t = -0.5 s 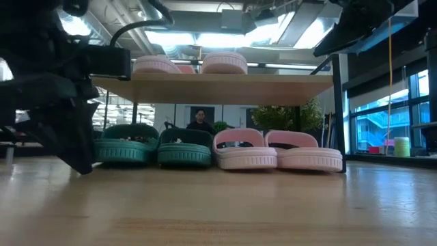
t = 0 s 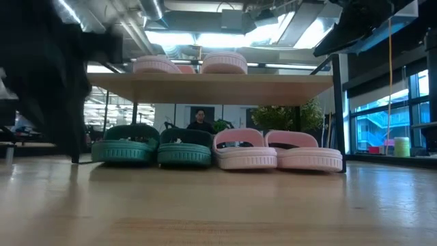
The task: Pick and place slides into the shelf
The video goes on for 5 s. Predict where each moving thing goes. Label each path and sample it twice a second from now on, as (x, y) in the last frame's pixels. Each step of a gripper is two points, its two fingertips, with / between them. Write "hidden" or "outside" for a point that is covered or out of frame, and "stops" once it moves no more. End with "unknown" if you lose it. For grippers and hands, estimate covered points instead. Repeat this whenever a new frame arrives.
robot's left gripper: (87, 157)/(81, 164) (136, 14)/(134, 3) (119, 25)/(117, 15) (110, 28)/(105, 19) (114, 37)/(108, 28) (118, 55)/(112, 47) stops
robot's right gripper: (315, 50)/(313, 54) (310, 35)/(308, 38) (327, 13)/(326, 18) (325, 32)/(324, 36) (342, 29)/(341, 35) (357, 27)/(354, 33) (359, 28)/(356, 35) (339, 47)/(338, 52) (334, 55)/(334, 60) (332, 63)/(332, 67) (332, 64)/(332, 68)

